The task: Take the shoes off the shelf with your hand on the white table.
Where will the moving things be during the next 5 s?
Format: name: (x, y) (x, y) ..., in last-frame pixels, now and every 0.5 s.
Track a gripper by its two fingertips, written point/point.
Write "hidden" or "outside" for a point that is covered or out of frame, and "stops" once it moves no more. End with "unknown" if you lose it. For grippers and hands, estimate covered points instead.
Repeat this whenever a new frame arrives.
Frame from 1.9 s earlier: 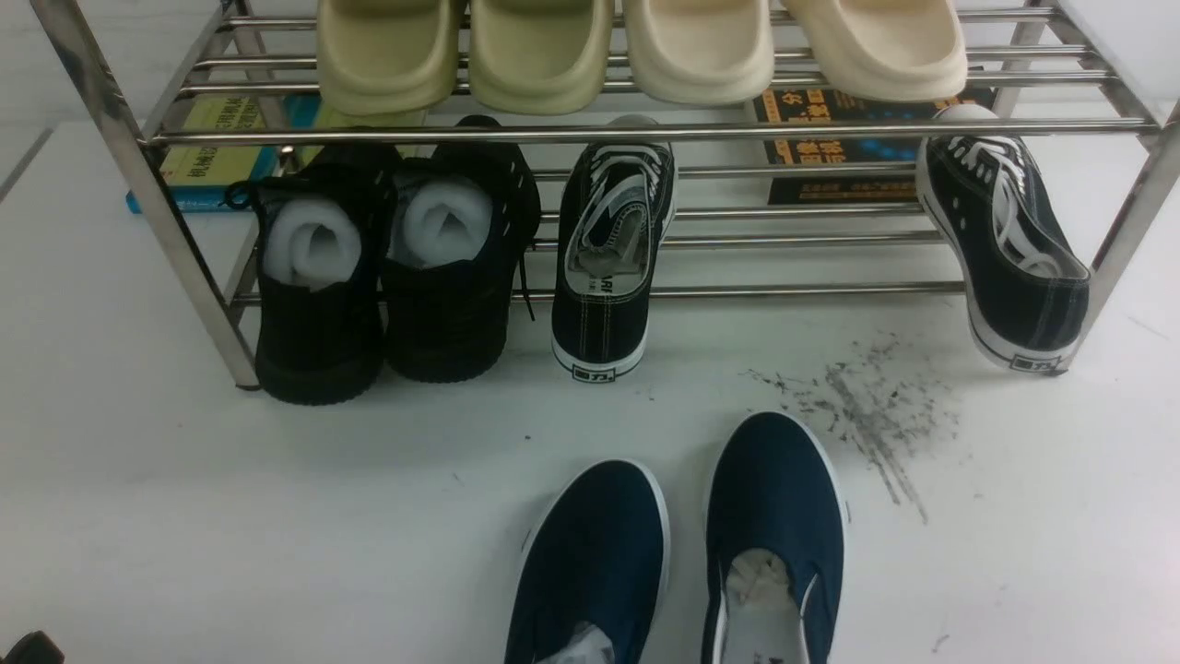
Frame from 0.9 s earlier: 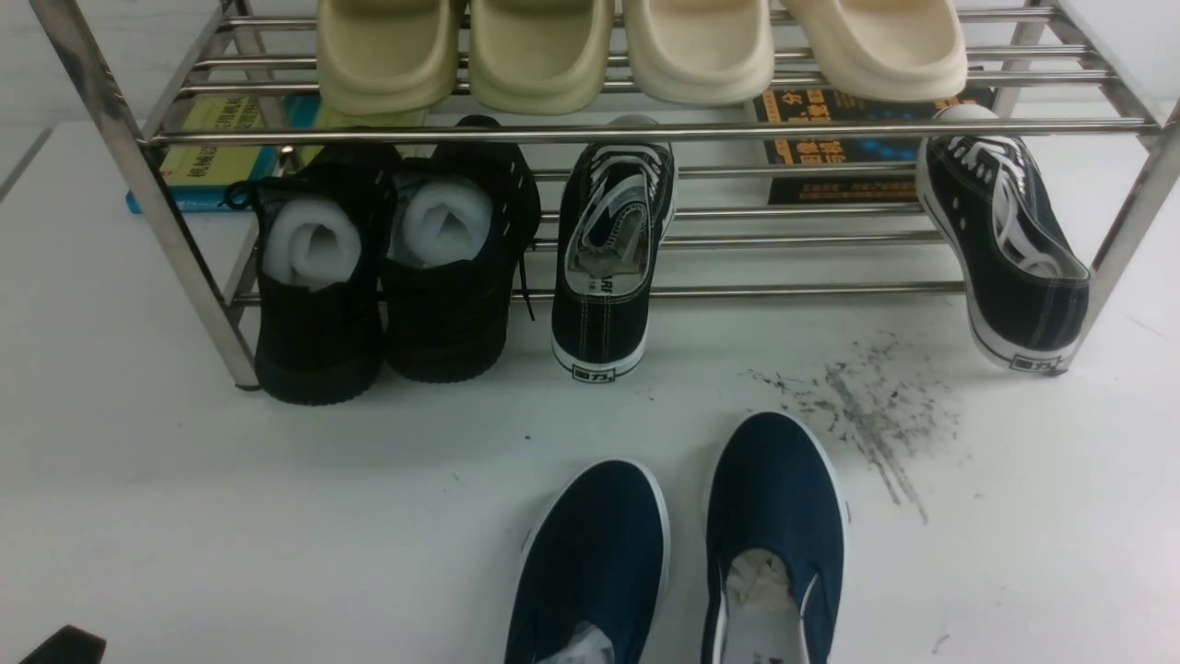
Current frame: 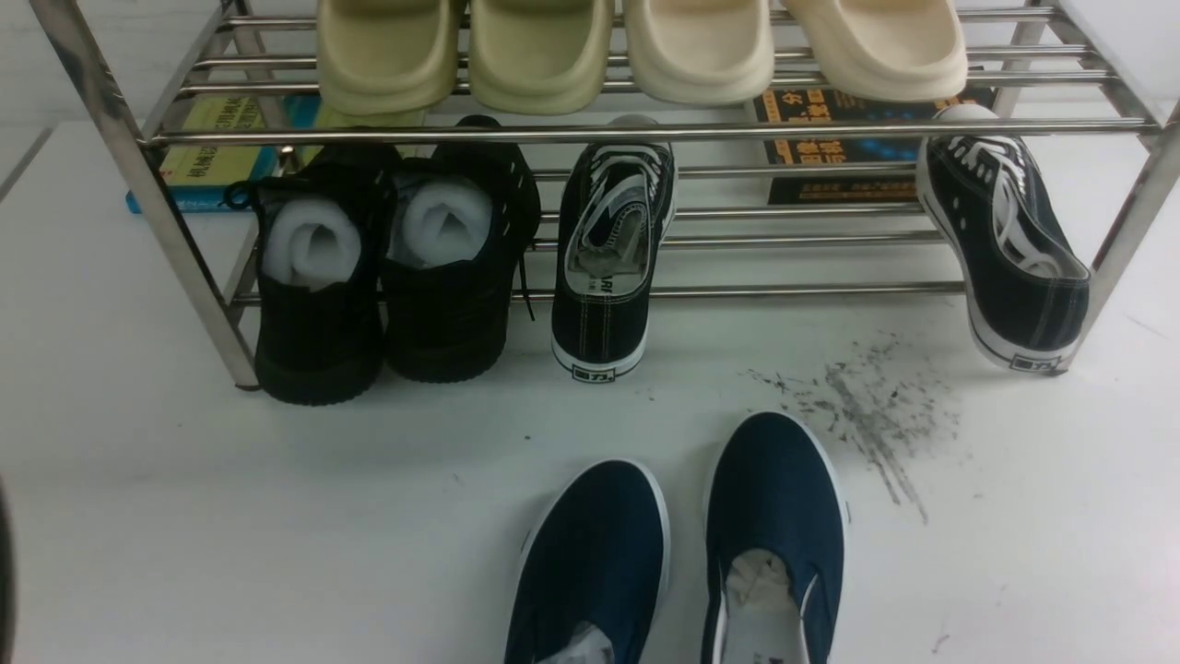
black knit sneaker: (323, 273) (323, 273) (323, 272) (326, 268) (319, 277) (276, 313) (264, 515) (264, 559) stops
robot's left gripper: outside (149, 349)/(173, 340) (203, 268)/(258, 252) (252, 318)/(299, 299) (278, 339)/(279, 338) (212, 332)/(214, 332) (136, 628)/(138, 627) outside (96, 541)/(173, 509) (250, 294)/(306, 260) (379, 256)/(434, 234)

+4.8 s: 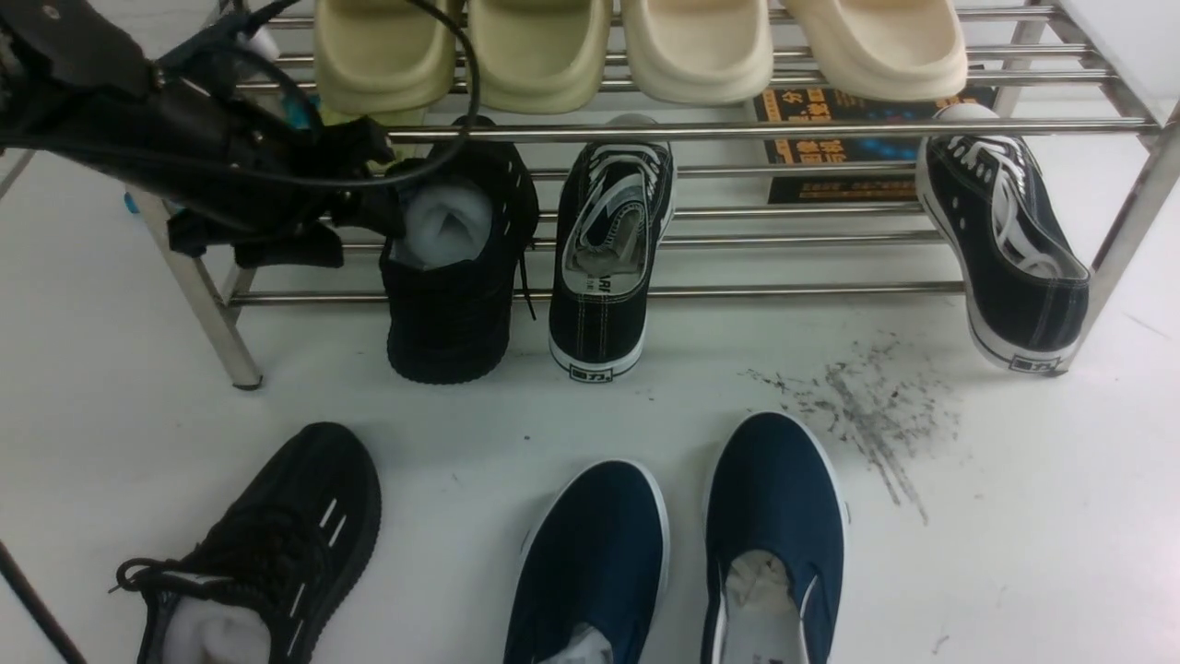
black knit sneaker: (455, 255) (456, 256) (415, 299) (368, 403) (431, 542) (447, 540) (440, 544) stops
robot's left gripper: (345, 251)/(400, 226) (395, 256)/(436, 242) (397, 279)/(399, 279) (281, 400)/(283, 400) (353, 587)/(355, 586) (414, 586)/(417, 586) (326, 617)/(356, 618) (245, 545)/(302, 547) (90, 622)/(90, 622) outside outside

